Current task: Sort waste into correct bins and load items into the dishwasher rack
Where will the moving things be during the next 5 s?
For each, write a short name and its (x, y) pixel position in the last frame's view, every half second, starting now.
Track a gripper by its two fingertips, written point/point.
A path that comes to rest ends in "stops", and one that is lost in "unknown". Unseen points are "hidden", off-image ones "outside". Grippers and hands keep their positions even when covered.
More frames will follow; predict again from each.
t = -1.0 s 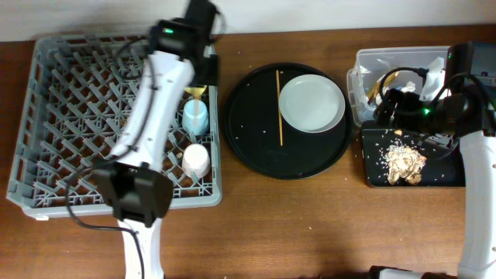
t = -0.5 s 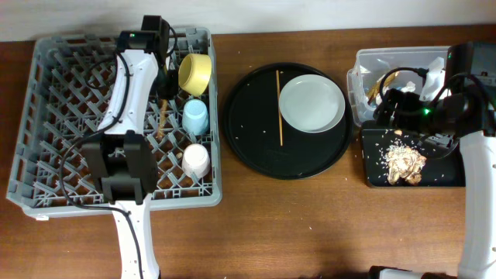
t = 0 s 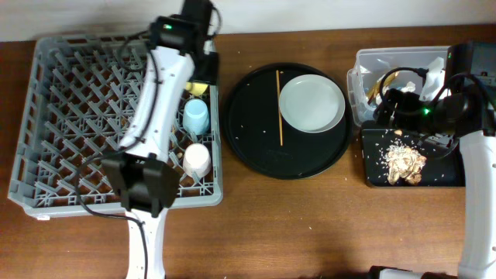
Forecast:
wooden chopstick: (280, 108) (280, 107) (281, 107) (277, 110) hidden (167, 109) hidden (161, 108) (161, 108) (161, 108) hidden
light grey plate: (312, 103) (314, 105) (316, 107) (316, 107) (316, 107) (316, 107) (316, 107) (317, 109) (315, 103) (265, 81) (190, 64)
robot's left gripper: (187, 74)/(208, 76) (274, 124)/(285, 125) (281, 123)/(282, 123) (261, 107)/(261, 107) (157, 96)/(157, 96) (151, 108)/(173, 109) (254, 95)/(273, 97) (280, 111)/(294, 110) (287, 109)/(287, 109) (231, 59)/(231, 59) (133, 46)/(133, 46)

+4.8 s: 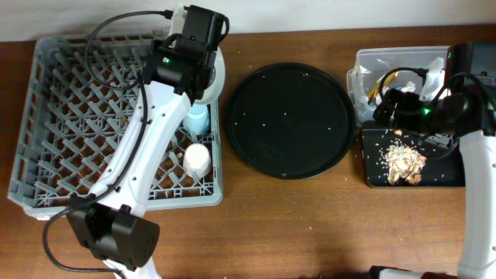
light grey plate: (201, 71) (173, 54) (145, 36) (153, 42) (155, 61) (154, 65) stops
robot's left gripper: (162, 54)/(162, 54) (122, 48)/(122, 48) (118, 39)/(118, 39) (125, 51)/(134, 52) (116, 55)/(163, 57) (156, 75)/(199, 77) (156, 76)/(200, 78) (157, 76)/(200, 78) (157, 76)/(200, 78) (152, 76)/(195, 79) (109, 123)/(156, 120)
robot's right gripper: (375, 114)/(415, 129) (375, 114)/(415, 129) (375, 114)/(415, 129) (375, 114)/(415, 129) (375, 114)/(415, 129) (360, 117)/(401, 127) (360, 140)/(405, 137) (350, 163)/(391, 159) (344, 170)/(383, 167) stops

